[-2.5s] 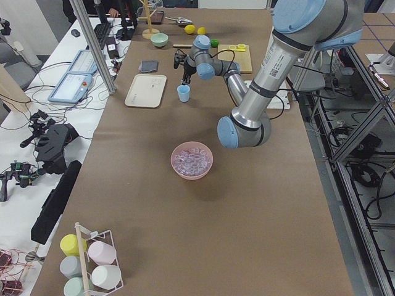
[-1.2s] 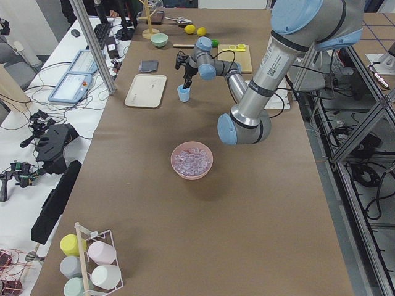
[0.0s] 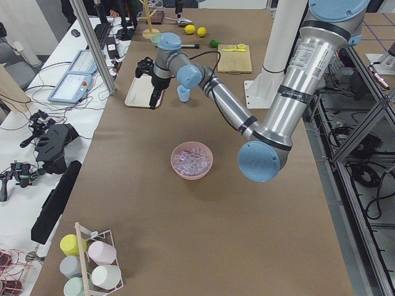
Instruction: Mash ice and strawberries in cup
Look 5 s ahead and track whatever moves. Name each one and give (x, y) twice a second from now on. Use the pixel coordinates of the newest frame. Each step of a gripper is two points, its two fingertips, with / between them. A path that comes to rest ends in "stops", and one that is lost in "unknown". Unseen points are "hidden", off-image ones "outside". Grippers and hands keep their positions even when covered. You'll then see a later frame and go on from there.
robot's left gripper: (152, 109)/(158, 97) (152, 122)/(160, 108) (152, 124)/(160, 110) (151, 123)/(160, 109) (151, 122)/(159, 108) (150, 122)/(159, 108) (150, 122)/(159, 108) (151, 122)/(159, 108) (149, 123)/(157, 109) (147, 128)/(154, 114) (147, 132)/(154, 117)
robot's right gripper: (179, 19)/(177, 15) (177, 37)/(176, 32) (180, 51)/(179, 45) (182, 58)/(181, 52) (183, 59)/(182, 52) (183, 58)/(182, 54) (180, 55)/(180, 53) (169, 52)/(169, 50) (167, 67)/(167, 66) (177, 81)/(176, 79) (182, 87)/(181, 84)

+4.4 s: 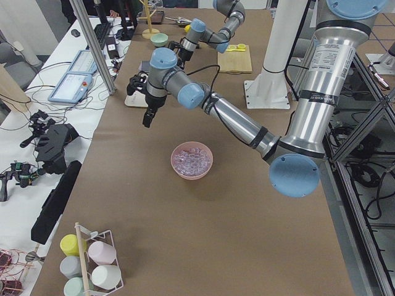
robot's left gripper: (147, 127)/(155, 112) (147, 132)/(154, 117) (147, 132)/(154, 117) (147, 132)/(154, 117) (147, 129)/(154, 114) (146, 126)/(154, 111) (146, 125)/(154, 110) (145, 124)/(153, 109) (144, 124)/(152, 109) (142, 122)/(151, 107) (142, 120)/(150, 106)
robot's right gripper: (175, 79)/(174, 77) (181, 86)/(180, 83) (184, 88)/(183, 85) (185, 87)/(184, 81) (178, 69)/(179, 62) (172, 41)/(173, 35) (177, 31)/(179, 25) (174, 36)/(175, 30) (175, 41)/(176, 35) (176, 46)/(177, 40) (177, 47)/(178, 41)

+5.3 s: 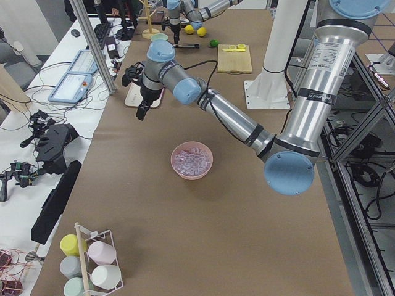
metal muddler with black tip: (186, 46) (185, 45) (184, 45) (177, 37) (170, 30) (171, 37) (176, 51) (178, 62) (177, 68) (176, 75) (177, 77)
robot's left gripper: (141, 120)/(149, 105) (140, 119)/(149, 105) (140, 119)/(149, 105) (141, 121)/(150, 106) (143, 130)/(151, 115) (147, 168)/(149, 149) (162, 214)/(156, 191) (173, 235)/(164, 211) (177, 240)/(167, 216) stops
robot's right gripper: (178, 48)/(178, 41) (178, 48)/(179, 45) (178, 47)/(178, 45) (169, 38)/(169, 36) (161, 27)/(161, 26) (161, 29)/(160, 28) (170, 48)/(168, 47) (172, 53)/(169, 52) (168, 63)/(166, 62) (171, 68)/(168, 67) (173, 73)/(171, 71)

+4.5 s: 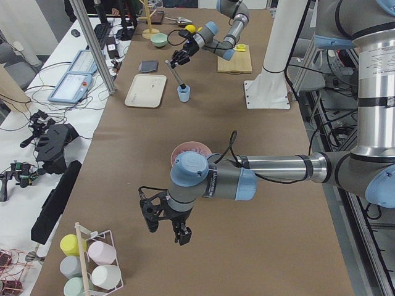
metal muddler with black tip: (176, 75) (177, 77) (178, 78) (176, 75) (172, 71) (172, 73) (173, 74) (173, 76) (166, 66) (160, 54) (162, 44)
robot's left gripper: (177, 240)/(167, 216) (177, 240)/(167, 216) (177, 241)/(167, 217) (177, 241)/(167, 217) (176, 240)/(166, 216) (175, 239)/(165, 215) (175, 239)/(165, 215) (176, 239)/(166, 215) (176, 239)/(166, 215) (171, 232)/(162, 208) (163, 215)/(158, 190)
robot's right gripper: (171, 68)/(169, 67) (174, 73)/(171, 71) (175, 76)/(173, 74) (172, 69)/(170, 67) (165, 62)/(163, 61) (168, 69)/(166, 67) (170, 74)/(168, 72) (169, 72)/(167, 71) (160, 58)/(158, 57) (152, 47)/(150, 46) (141, 26)/(140, 24)

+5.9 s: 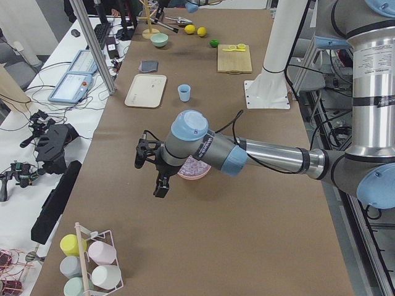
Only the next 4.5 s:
metal muddler with black tip: (164, 25) (172, 31) (180, 38) (187, 44) stops
robot's left gripper: (156, 194)/(159, 172) (154, 189)/(159, 167) (153, 186)/(158, 165) (152, 185)/(157, 164) (151, 185)/(156, 164) (149, 187)/(157, 166) (147, 193)/(156, 172) (141, 204)/(150, 184) (141, 203)/(150, 182) (144, 203)/(152, 181)
robot's right gripper: (155, 23)/(156, 21) (165, 35)/(166, 33) (175, 46)/(175, 44) (180, 46)/(180, 44) (180, 47)/(180, 41) (176, 38)/(177, 31) (181, 13)/(180, 7) (192, 4)/outside (198, 5)/outside (197, 6)/(198, 1)

